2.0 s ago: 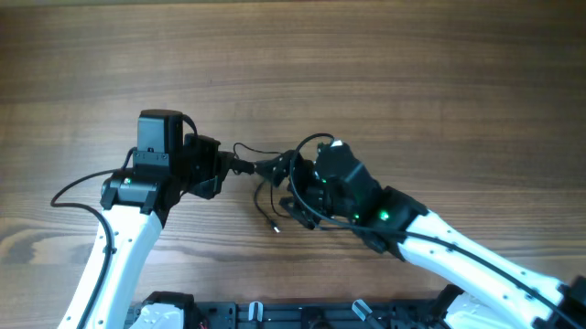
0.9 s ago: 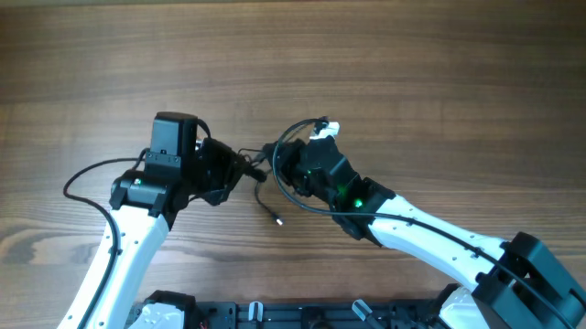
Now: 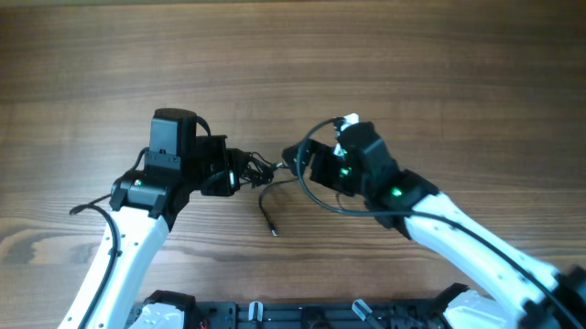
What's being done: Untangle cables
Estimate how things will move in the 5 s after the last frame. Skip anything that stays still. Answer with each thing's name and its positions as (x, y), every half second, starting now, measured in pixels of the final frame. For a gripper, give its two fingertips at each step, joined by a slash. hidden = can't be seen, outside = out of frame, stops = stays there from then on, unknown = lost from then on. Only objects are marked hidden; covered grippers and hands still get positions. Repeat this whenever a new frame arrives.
coiled black USB cable: (267, 178) (265, 178) (260, 181) (251, 183) (237, 181) (233, 181) (235, 180) (236, 180) stops
thin black cable: (281, 186) (275, 187) (271, 187) (262, 188) (250, 190) (245, 190) (245, 190) (246, 189) (247, 191) (248, 196) (249, 195)
robot's left gripper: (250, 156)/(250, 156) (247, 162)/(247, 161) (246, 164)/(246, 164) (229, 164)/(229, 164) (206, 160)/(206, 159) (206, 165)/(206, 165) (218, 162)/(218, 162) (218, 163)/(218, 162) (219, 163)/(219, 162) (215, 163)/(215, 163) (214, 162)/(213, 162)
robot's right gripper: (284, 153)/(316, 167) (252, 212)/(285, 196) (247, 184)/(250, 182) (255, 214)/(258, 213) (309, 230)/(332, 233) (238, 204)/(264, 188) (247, 212)/(248, 211) (228, 210)/(262, 185) (236, 201)/(251, 188) (267, 222)/(267, 222) (273, 203)/(309, 186)

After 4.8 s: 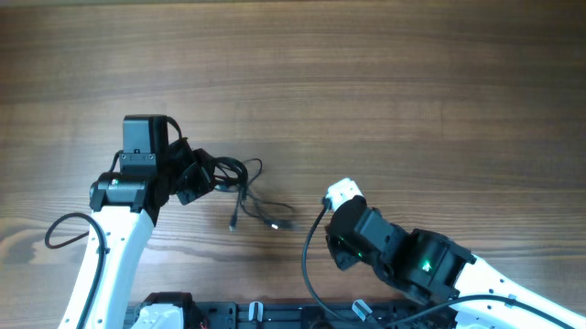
coiled black USB cable: (240, 185) (236, 182) (238, 156) (239, 129) (246, 127) (262, 160) (263, 164) (265, 164) (287, 177) (303, 184) (303, 181)
thin black cable: (251, 196) (245, 193) (251, 169) (257, 145) (269, 142) (288, 171) (290, 176) (298, 161) (306, 162) stops
robot's left gripper: (215, 163)/(215, 162) (215, 162)/(214, 162) (212, 161)/(212, 161) (210, 135)/(210, 135) (249, 102)/(249, 102) (262, 157)/(262, 157) (256, 160)/(256, 160) (260, 169)/(260, 169) (242, 168)/(244, 168) (212, 169)/(245, 149) (246, 191)/(275, 174)
robot's right gripper: (327, 229)/(334, 225) (234, 206)/(261, 181) (275, 214)/(275, 214) (310, 225)/(312, 224) (282, 214)/(324, 201) (307, 168)/(345, 179) (284, 145)/(300, 180) (271, 142)/(272, 144) (267, 133)/(267, 133) (294, 147)/(295, 147) (294, 145)/(294, 145)

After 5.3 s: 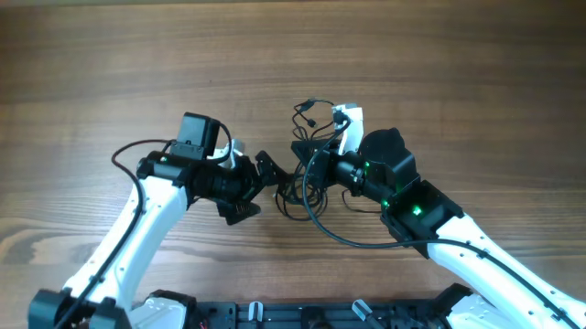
coiled black USB cable: (303, 180) (304, 181) (304, 181) (302, 177) (299, 174) (290, 188) (290, 177) (292, 169) (305, 174) (299, 178) (280, 183)
thin black cable: (310, 163) (311, 163) (316, 164) (322, 158) (328, 158) (349, 168) (364, 170) (376, 173) (380, 181) (372, 186) (350, 199)
robot's left gripper: (262, 209)/(290, 180) (272, 223)/(297, 184) (281, 226)/(302, 184) (287, 224)/(299, 179) (284, 192)/(284, 192) (265, 206)/(265, 206) (268, 184)/(268, 184) (268, 164)/(268, 164) (289, 171)/(289, 171) (293, 165)/(294, 167) (241, 132)/(272, 117)
robot's right gripper: (294, 145)/(294, 145) (294, 145)/(295, 145) (298, 141)/(298, 141) (300, 138)/(301, 139) (309, 151)/(310, 152) (369, 185)/(369, 185) (405, 185)/(407, 189) (331, 149)/(362, 156) (310, 157)/(335, 153) (300, 162)/(315, 155) (307, 187)/(322, 181)

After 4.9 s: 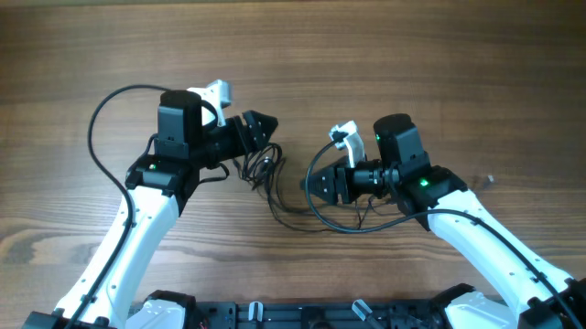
coiled black USB cable: (279, 183) (282, 185) (282, 185) (282, 185) (282, 185) (281, 185) (277, 171) stops
thin black cable: (350, 198) (353, 204) (353, 204) (353, 204) (353, 204) (353, 204) (374, 158) (414, 158) (459, 158) (492, 149) (507, 138)
robot's left gripper: (250, 129)/(276, 121) (233, 168)/(266, 145) (229, 163)/(254, 151) (232, 167)/(260, 166) (241, 160)/(269, 169) (254, 176)/(254, 176) (238, 174)/(238, 174) (199, 188)/(220, 178) (179, 196)/(215, 174) stops
robot's right gripper: (302, 184)/(316, 177) (309, 179)/(327, 175) (263, 173)/(278, 181) (275, 167)/(278, 171) (276, 167)/(279, 170) (289, 178)/(289, 179) (404, 130)/(405, 130) (495, 141)/(496, 141) (533, 155)/(533, 155) outside outside

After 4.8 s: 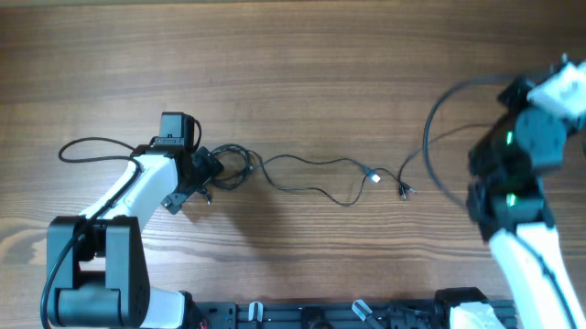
thin black cable: (496, 135) (522, 141) (544, 154) (542, 163) (522, 155) (519, 153) (518, 153) (534, 123) (550, 131) (559, 178) (561, 183)
robot's right gripper: (584, 61)/(584, 61) outside outside outside (565, 136)/(565, 136) (564, 109)/outside (559, 123)/(562, 125) outside outside outside outside

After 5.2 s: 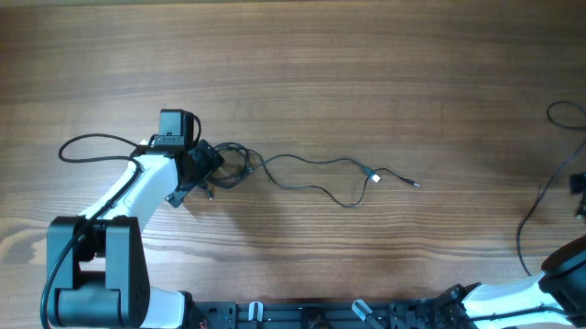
thin black cable: (560, 174) (560, 174) (560, 174) (560, 174) (562, 167) (565, 156) (568, 145) stops
robot's left gripper: (183, 191)/(213, 163) (183, 191)/(213, 163) (183, 191)/(213, 162) (183, 191)/(213, 162) (183, 191)/(213, 162) (183, 191)/(213, 162) (183, 191)/(213, 162) (183, 191)/(213, 162) (184, 185)/(214, 156) (196, 178)/(224, 149) (201, 184)/(229, 155)
robot's right gripper: (578, 195)/outside outside (557, 250)/(555, 281) (522, 253)/(517, 280) (529, 256)/(523, 273) (555, 251)/(555, 251) outside outside (405, 138)/(421, 166) (286, 161)/(311, 180) (267, 161)/(267, 162)

